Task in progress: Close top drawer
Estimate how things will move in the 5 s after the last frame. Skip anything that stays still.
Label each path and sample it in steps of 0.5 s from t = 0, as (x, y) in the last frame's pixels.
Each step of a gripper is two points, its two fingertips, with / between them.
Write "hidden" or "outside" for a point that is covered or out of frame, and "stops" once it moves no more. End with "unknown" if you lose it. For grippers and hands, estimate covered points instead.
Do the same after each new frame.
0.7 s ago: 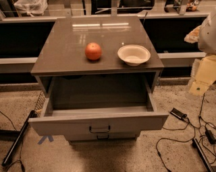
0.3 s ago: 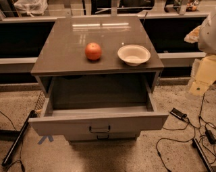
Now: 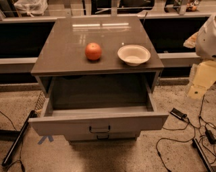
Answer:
robot gripper: (184, 45)/(191, 100) (191, 64)/(193, 123) (190, 78)/(192, 137) (181, 95)/(184, 142) (163, 126)/(165, 142) (155, 135)/(157, 142) (148, 136)/(150, 143) (135, 133)/(137, 138) (128, 128)/(129, 133) (125, 124)/(125, 129) (124, 120)/(124, 124)

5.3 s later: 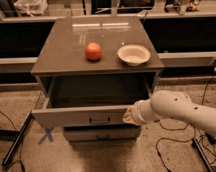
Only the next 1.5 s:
gray top drawer: (99, 97) (99, 92) (99, 87) (99, 84)
robot gripper: (123, 116)/(124, 120) (121, 109)/(121, 113) (118, 103)/(118, 106) (117, 99)/(117, 102)

